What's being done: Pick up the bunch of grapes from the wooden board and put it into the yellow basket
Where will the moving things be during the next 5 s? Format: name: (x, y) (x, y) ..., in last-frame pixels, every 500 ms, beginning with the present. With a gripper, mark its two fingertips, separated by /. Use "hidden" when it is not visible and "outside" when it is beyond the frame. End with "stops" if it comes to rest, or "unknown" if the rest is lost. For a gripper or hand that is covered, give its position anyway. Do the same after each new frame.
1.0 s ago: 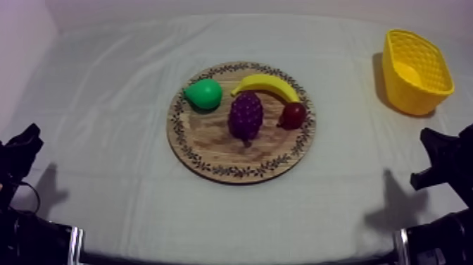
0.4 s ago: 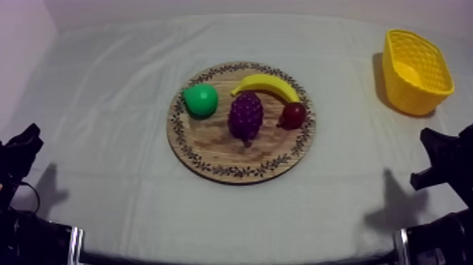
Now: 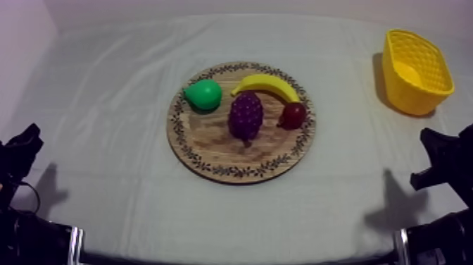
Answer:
purple bunch of grapes: (245, 117) (245, 117) (245, 117) (245, 117) (245, 117) (245, 117) (245, 117) (245, 117) (245, 117) (246, 118) (282, 82)
robot's right gripper: (432, 138)/(432, 138) (430, 138)/(430, 137) (449, 88)/(449, 88) outside outside (304, 20)/(305, 20) (257, 53)/(305, 45) (244, 89)/(289, 76) (238, 112)/(279, 99) (242, 114)/(272, 103) (261, 83)/(294, 74)

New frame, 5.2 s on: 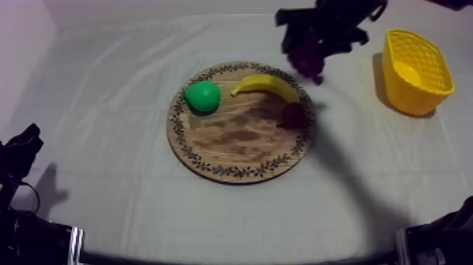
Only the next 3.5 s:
purple bunch of grapes: (306, 57) (392, 30) (423, 46) (415, 62) (414, 68) (413, 74) stops
robot's right gripper: (291, 58)/(325, 52) (381, 27)/(411, 34) (417, 44)/(444, 55) (415, 46)/(451, 61) (424, 39)/(462, 54) (458, 61)/outside (459, 116)/(461, 116) (441, 139)/(442, 139)

